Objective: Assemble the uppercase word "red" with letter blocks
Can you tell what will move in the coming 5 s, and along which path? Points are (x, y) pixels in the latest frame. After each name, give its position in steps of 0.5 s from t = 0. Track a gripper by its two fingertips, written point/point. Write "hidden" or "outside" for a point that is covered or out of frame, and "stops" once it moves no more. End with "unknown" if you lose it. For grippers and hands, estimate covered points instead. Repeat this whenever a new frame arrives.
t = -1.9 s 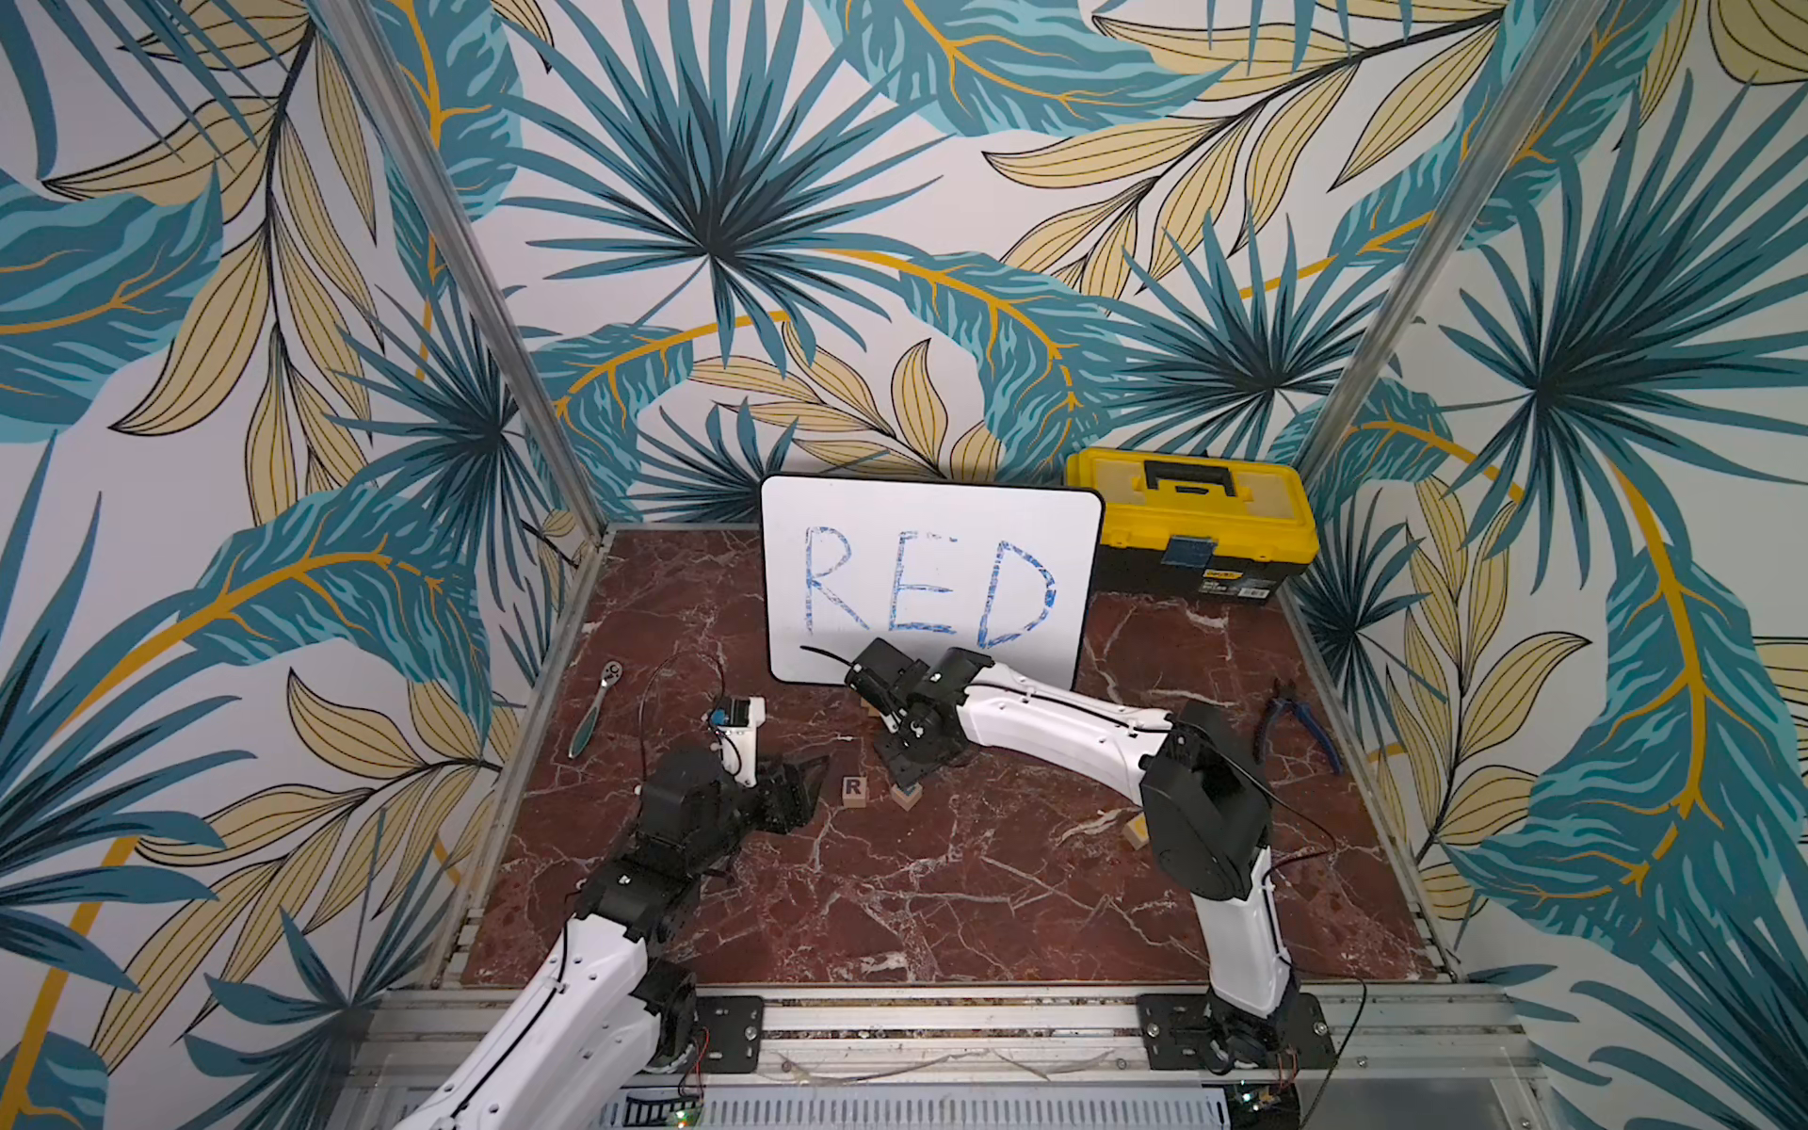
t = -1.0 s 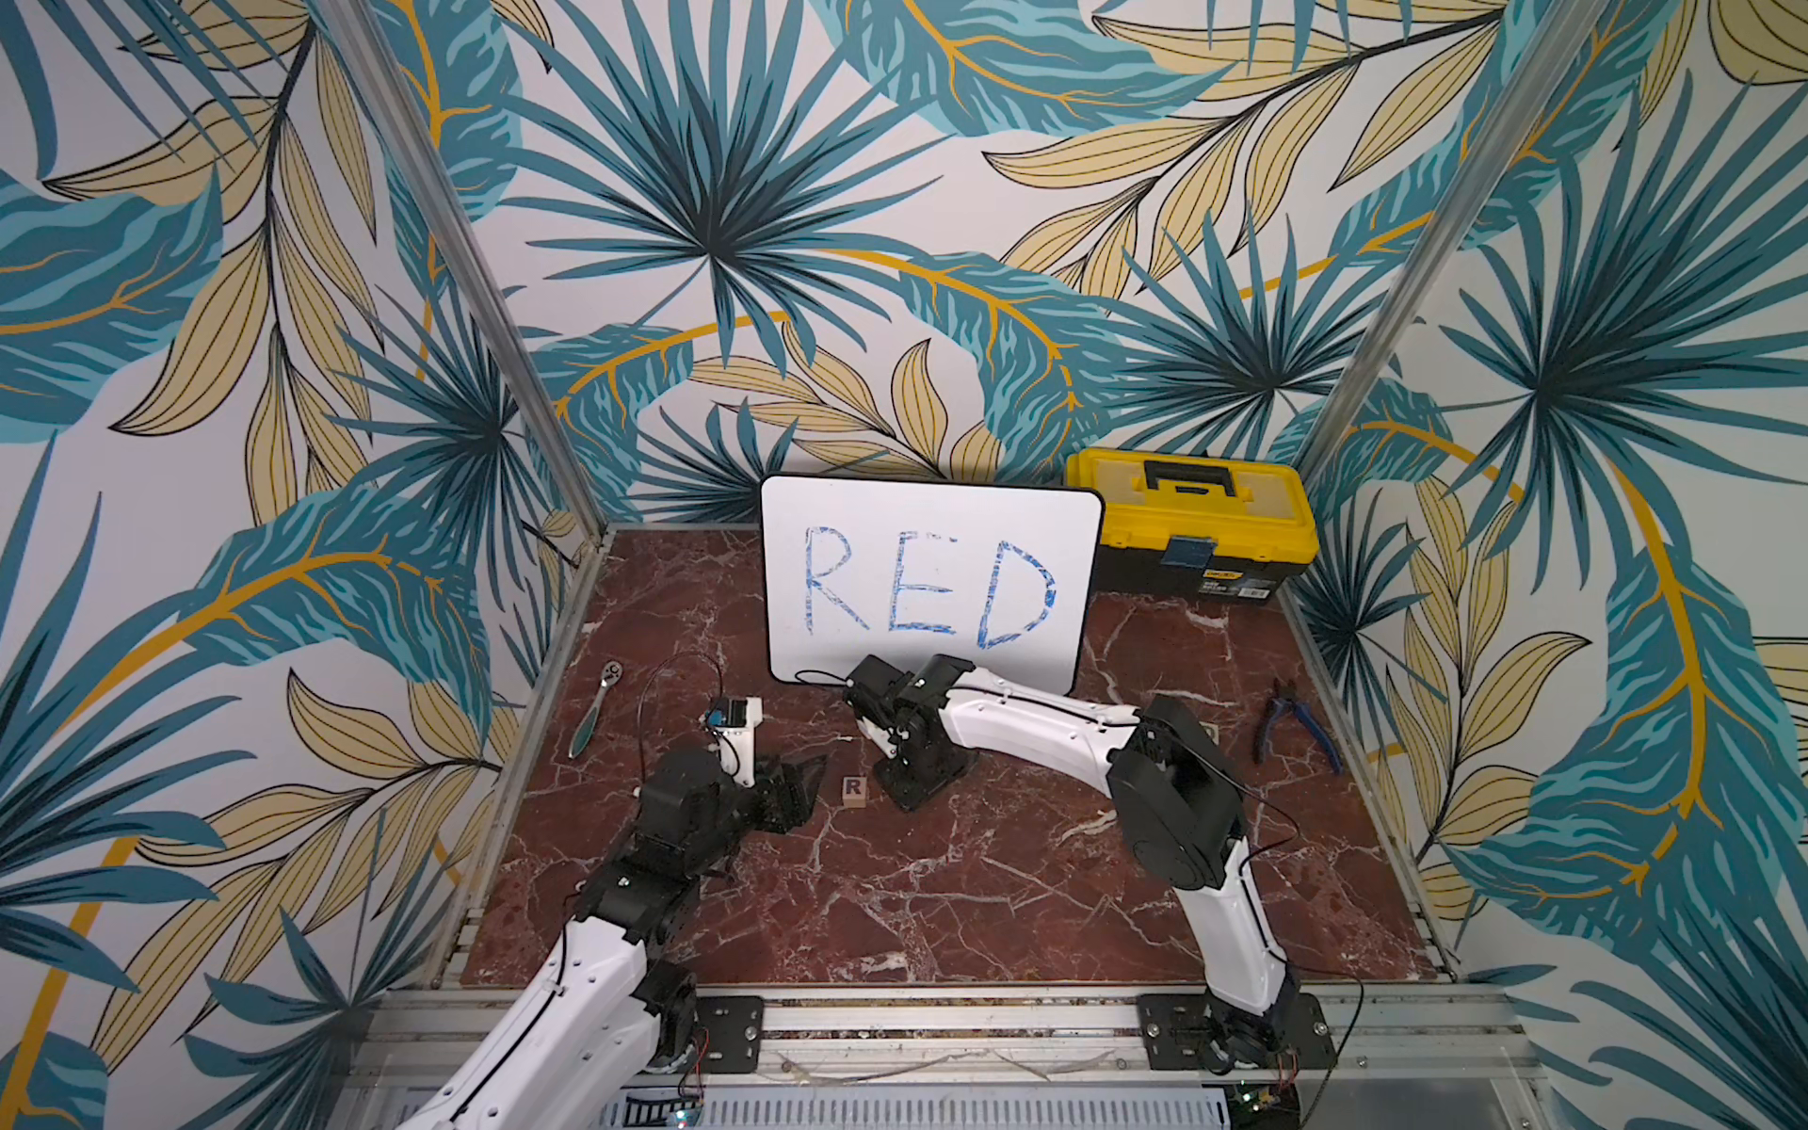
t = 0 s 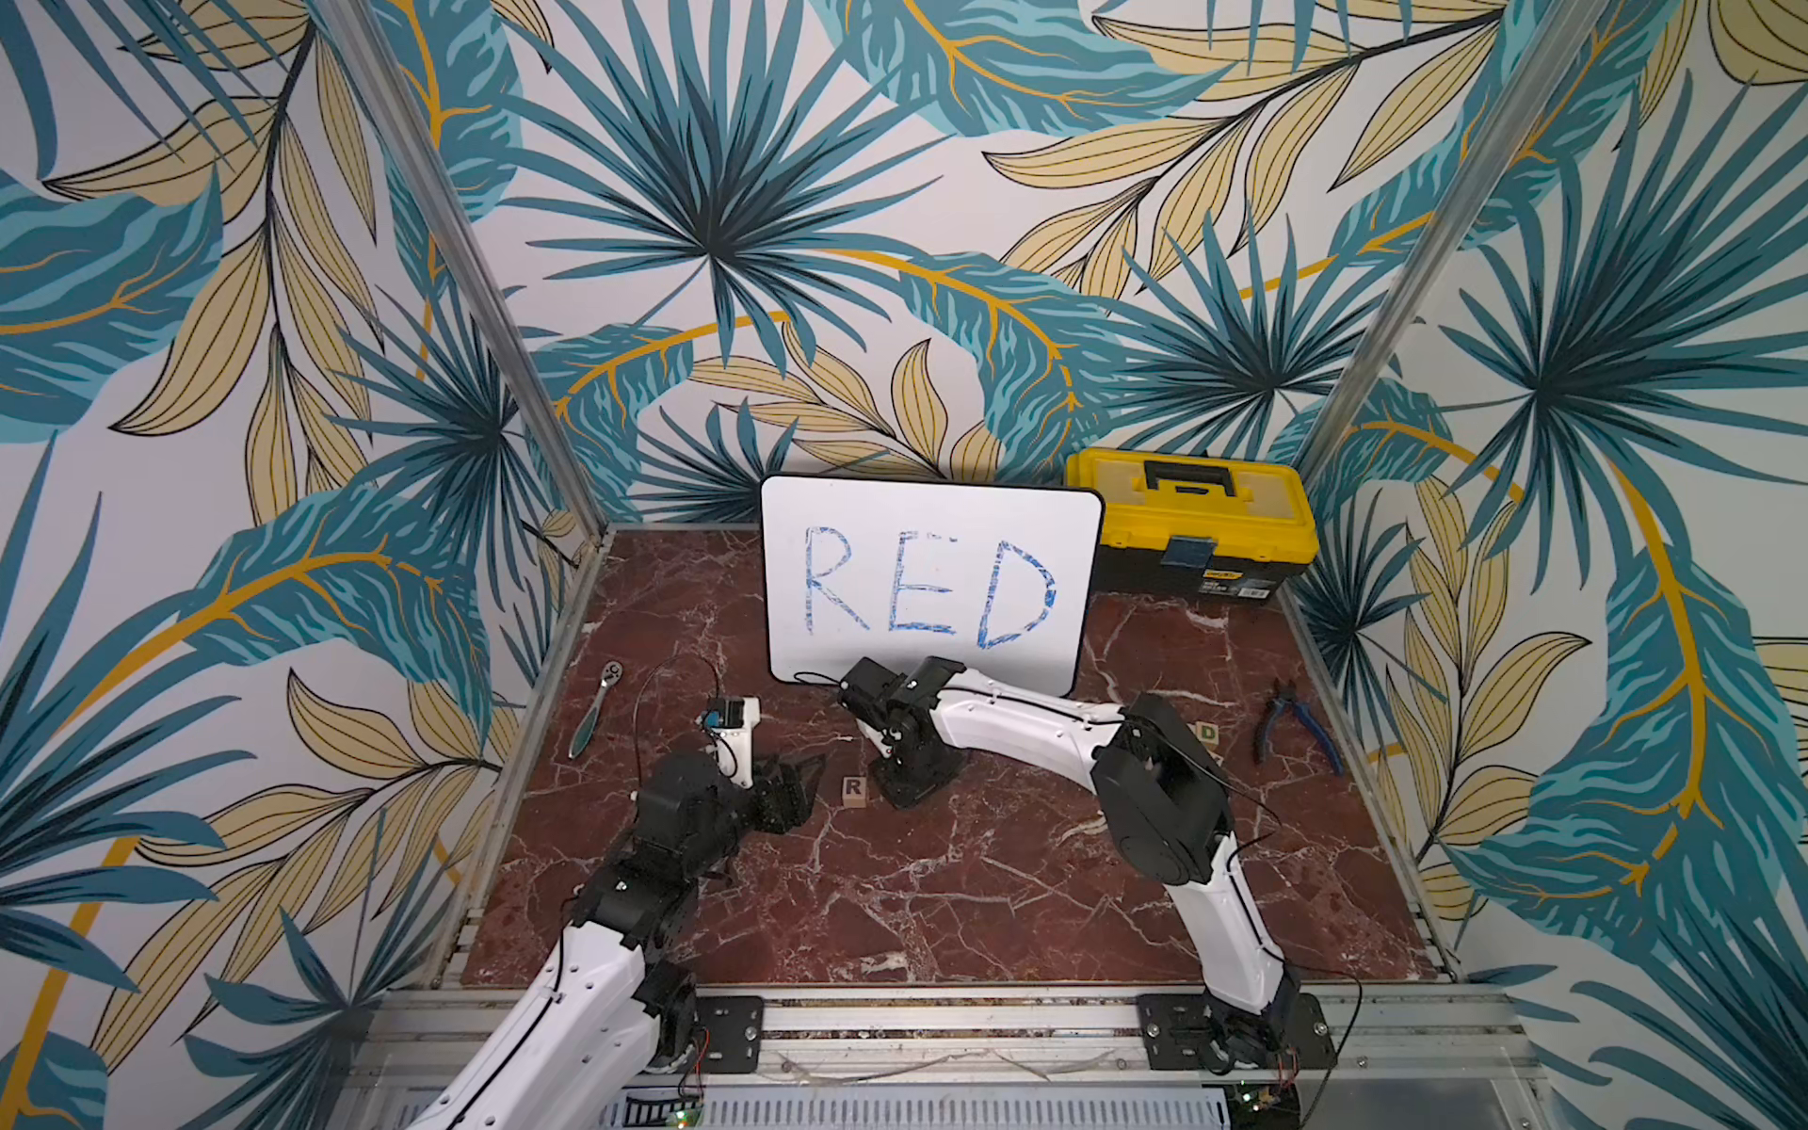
robot's right gripper: (901, 803)/(918, 791) (910, 806)/(930, 800) (898, 790)/(919, 791) (896, 796)/(917, 798) (896, 797)/(917, 798) (894, 800)/(915, 801) (890, 801)/(916, 802) (890, 778)/(932, 775) (1040, 745)/(1080, 743) (1141, 722)/(1216, 738) (1200, 726)/(1257, 744)

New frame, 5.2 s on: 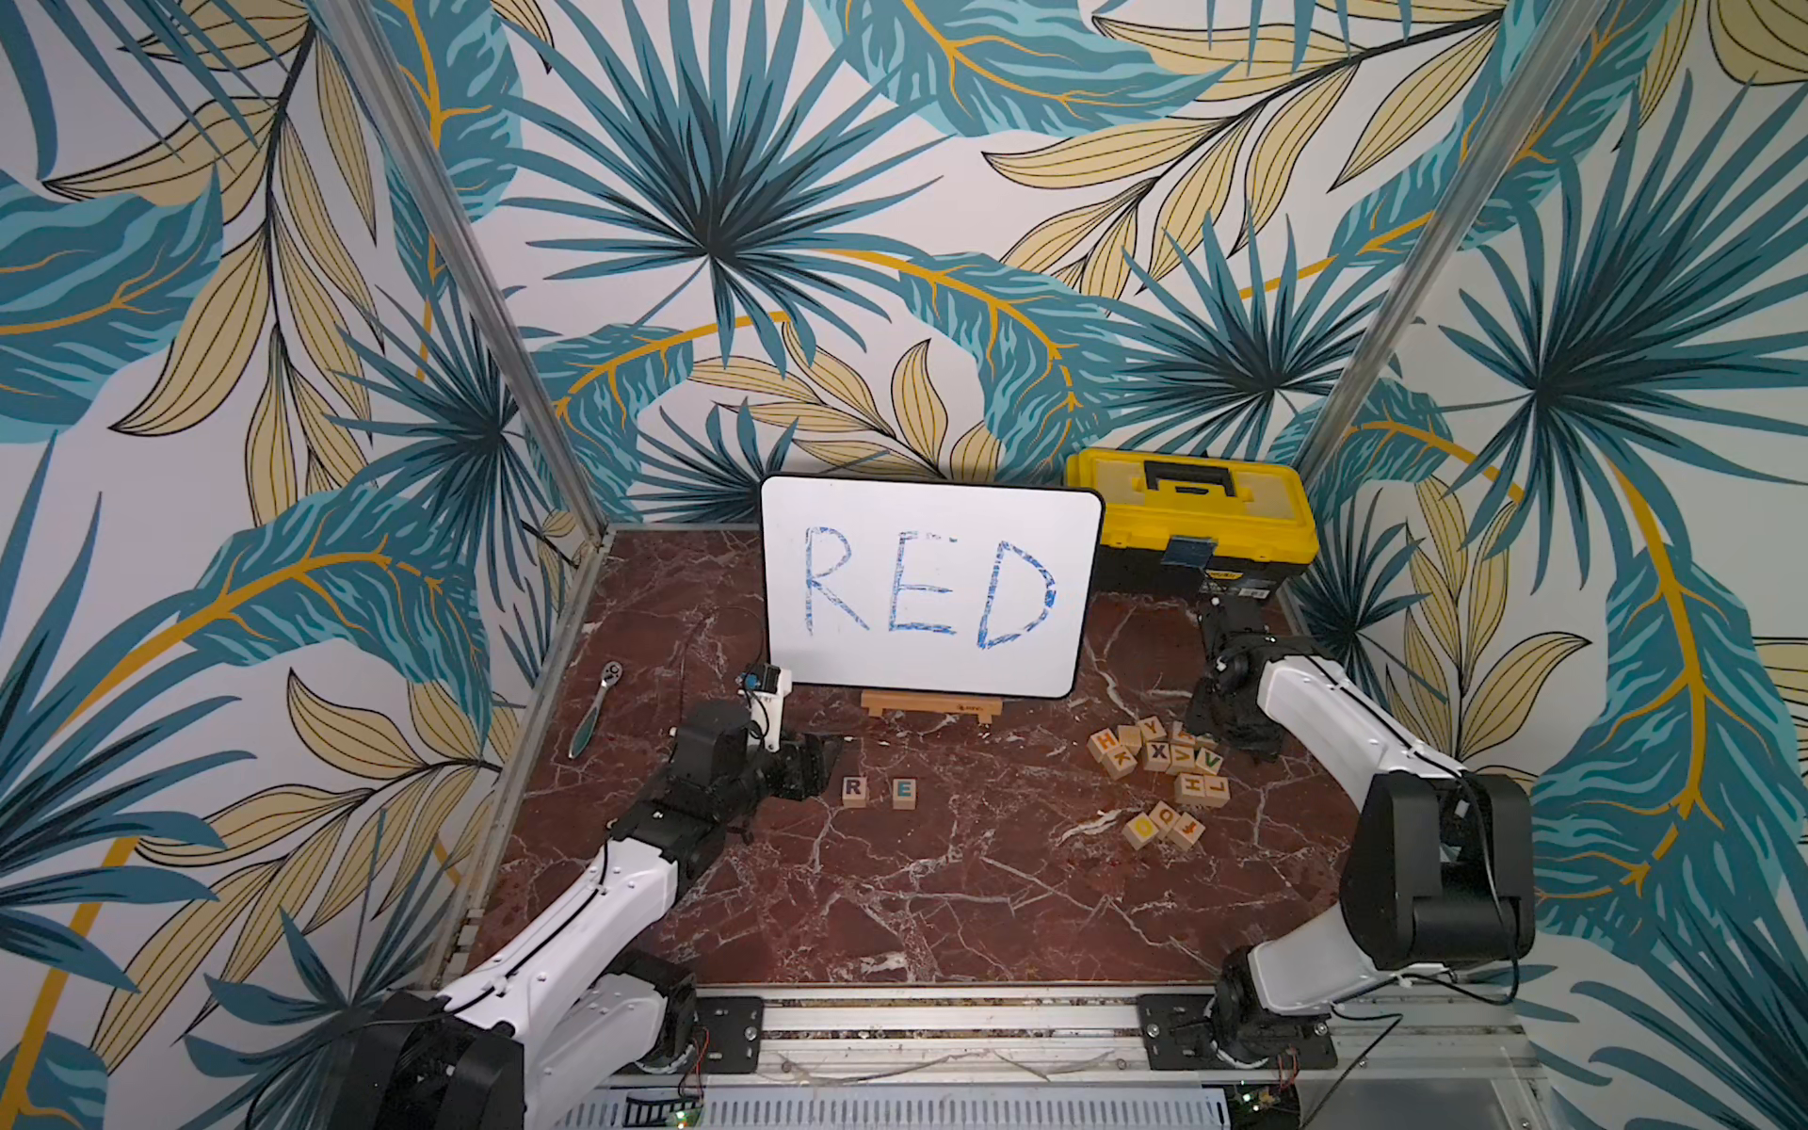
robot's right gripper: (1207, 730)/(1256, 746) (1211, 731)/(1247, 745) (1201, 736)/(1237, 747) (1198, 740)/(1232, 749) (1199, 738)/(1233, 748) (1193, 734)/(1225, 743) (1193, 736)/(1224, 744) (1199, 736)/(1220, 742) (1202, 733)/(1224, 738) (1201, 736)/(1223, 743) (1215, 715)/(1238, 722)

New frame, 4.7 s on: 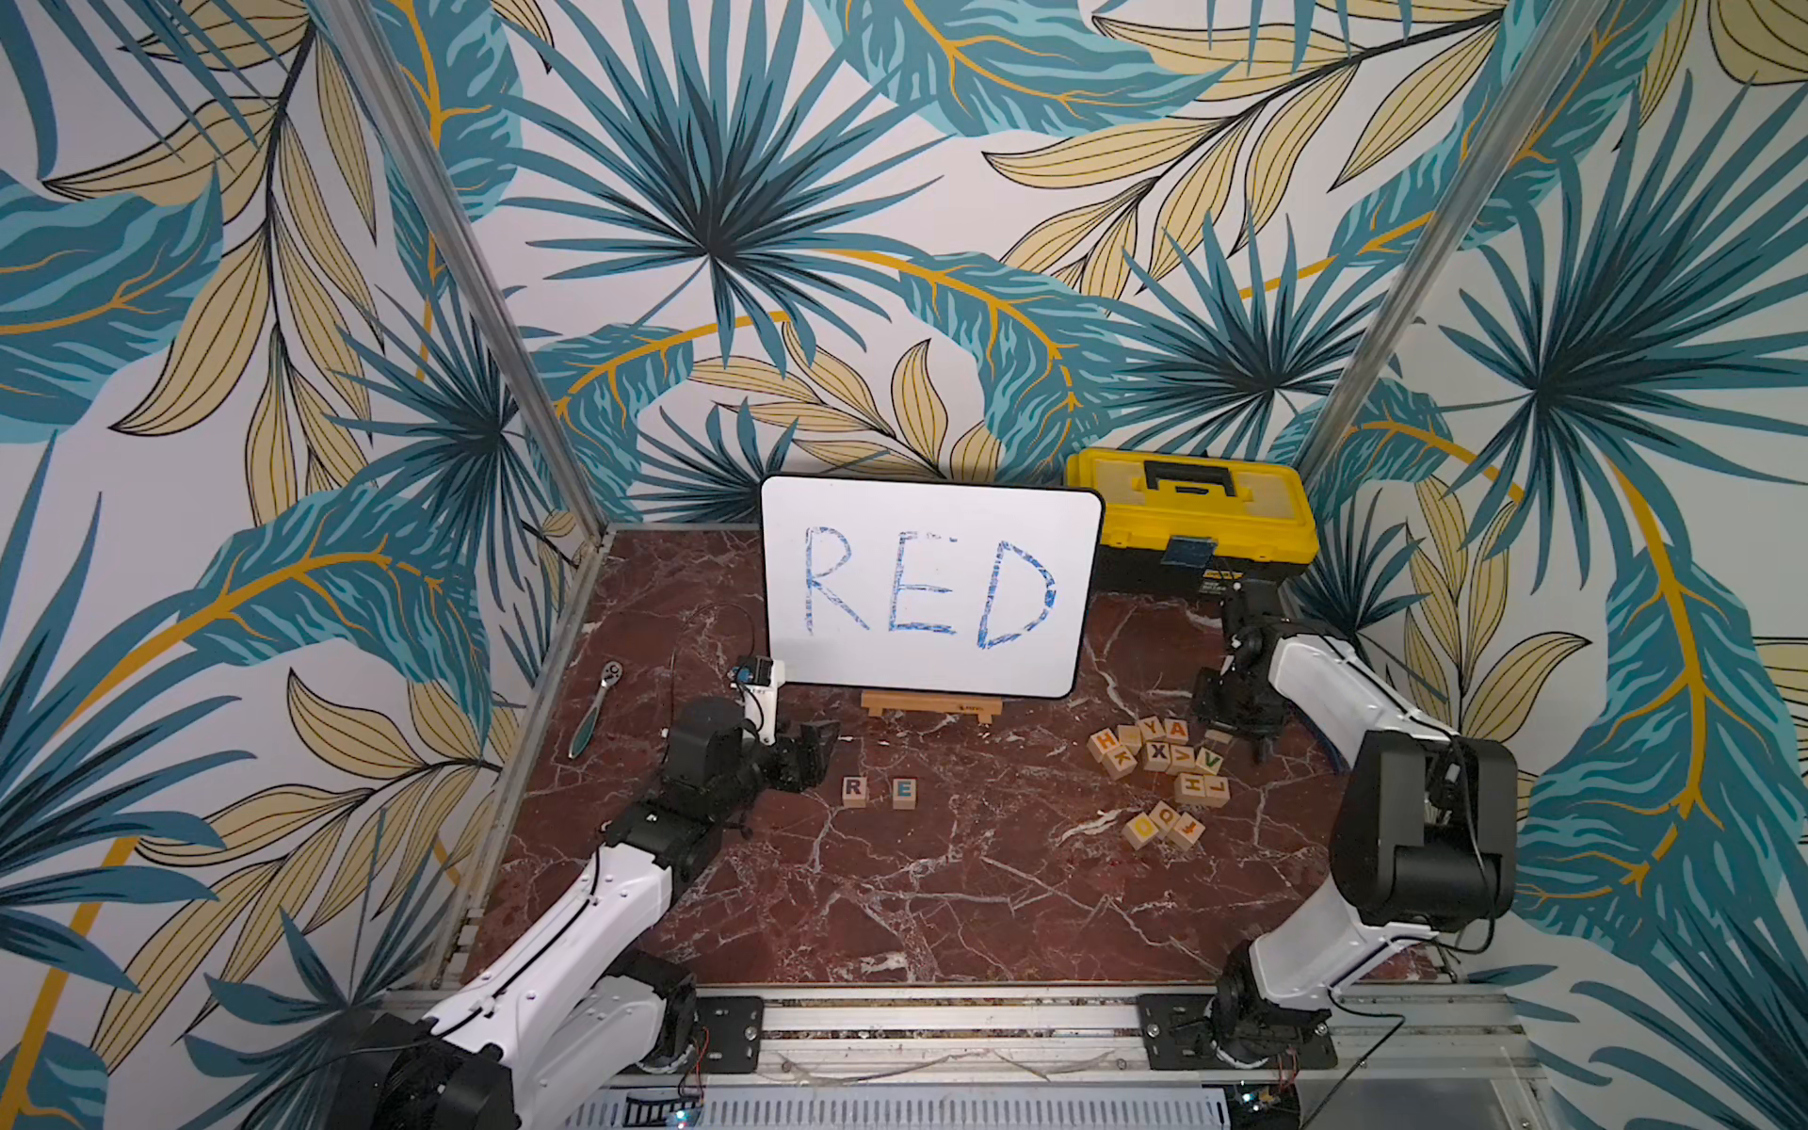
robot's left gripper: (792, 720)/(838, 727) (793, 722)/(839, 729) (795, 725)/(841, 731) (812, 731)/(855, 739) (816, 757)/(857, 766) stops
robot's right gripper: (1209, 726)/(1231, 733) (1207, 717)/(1230, 723) (1137, 729)/(1159, 730) (1061, 756)/(1083, 753) (990, 774)/(1011, 771) (959, 783)/(980, 781) (953, 795)/(974, 792) stops

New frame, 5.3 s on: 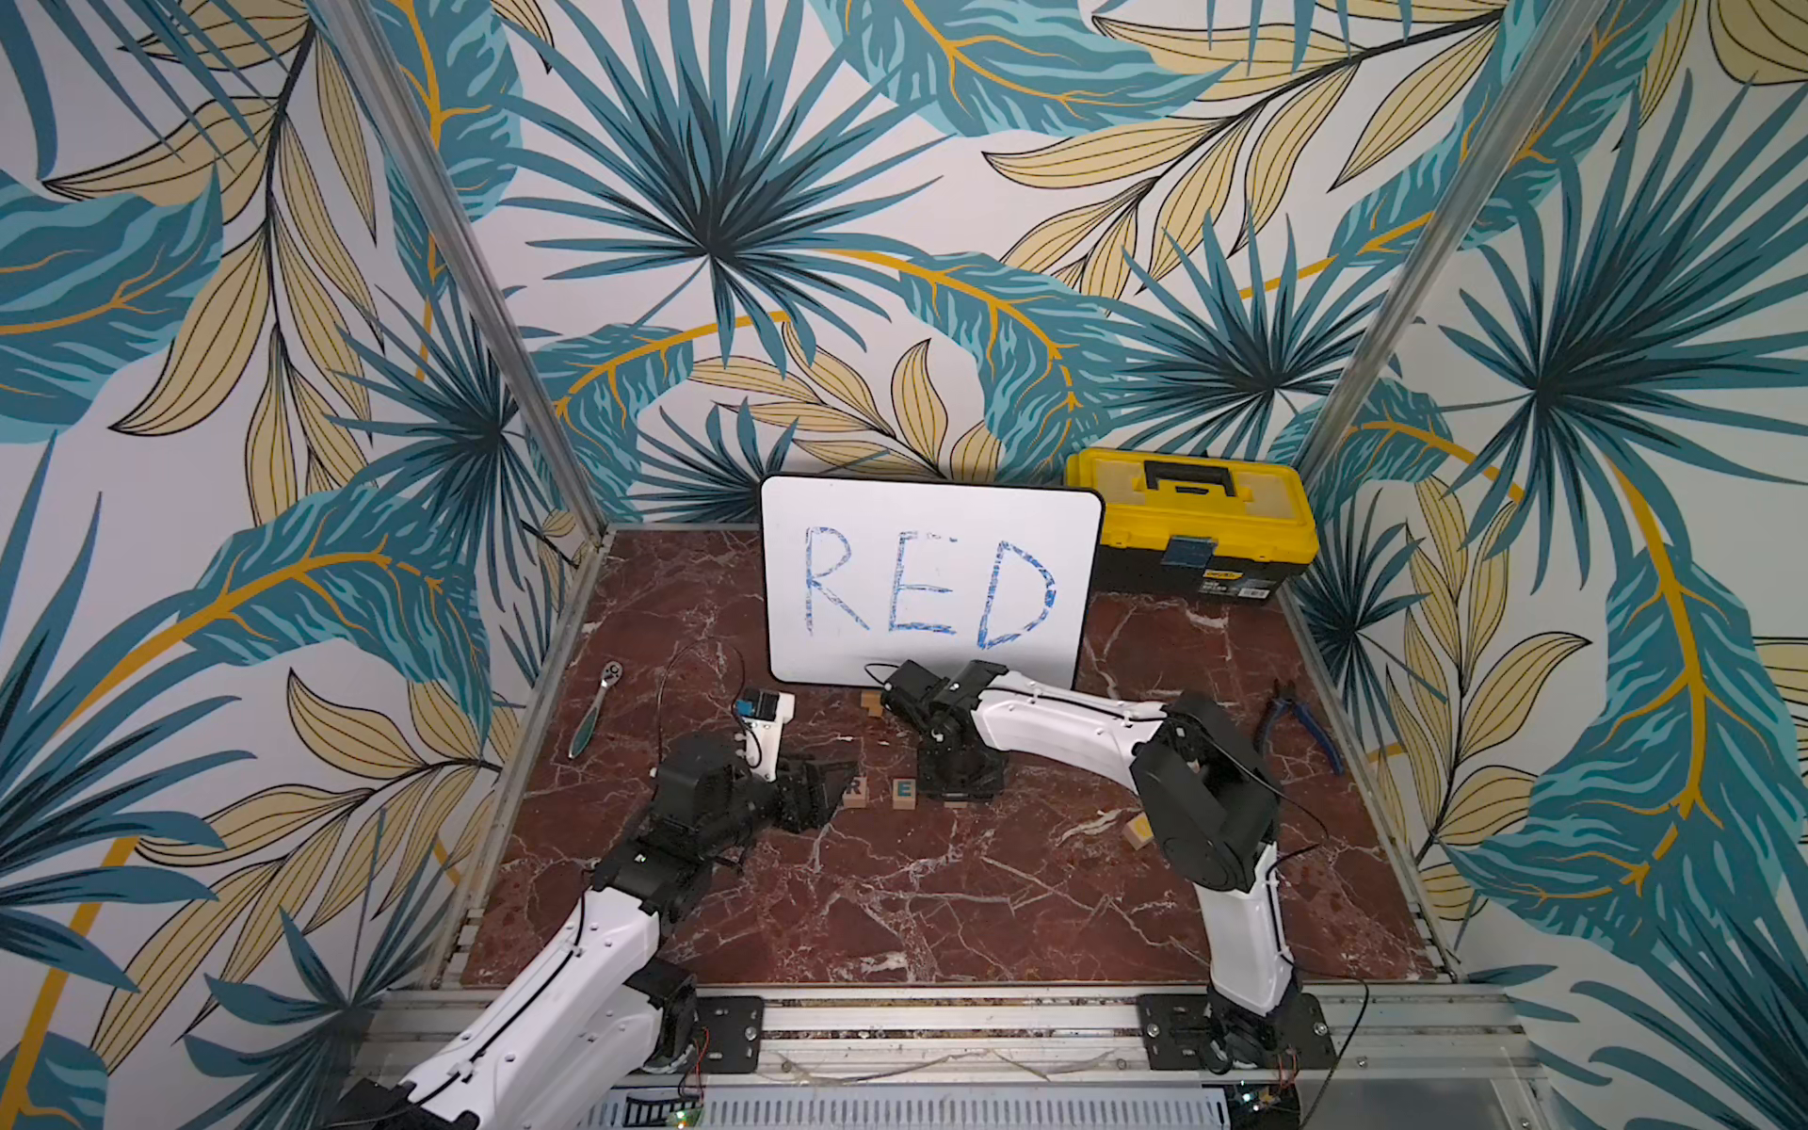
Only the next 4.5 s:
robot's left gripper: (815, 758)/(856, 767) (815, 758)/(856, 767) (812, 756)/(853, 765) (802, 744)/(844, 753) (763, 717)/(813, 719) (695, 686)/(752, 676) (677, 691)/(732, 684) (671, 675)/(740, 673) stops
robot's right gripper: (942, 797)/(969, 797) (939, 798)/(967, 798) (924, 785)/(978, 784) (920, 756)/(994, 754) (1033, 665)/(1113, 665) (1205, 662)/(1288, 686) (1229, 676)/(1303, 705) (1201, 679)/(1275, 700) (1170, 678)/(1239, 694) (1164, 677)/(1231, 691)

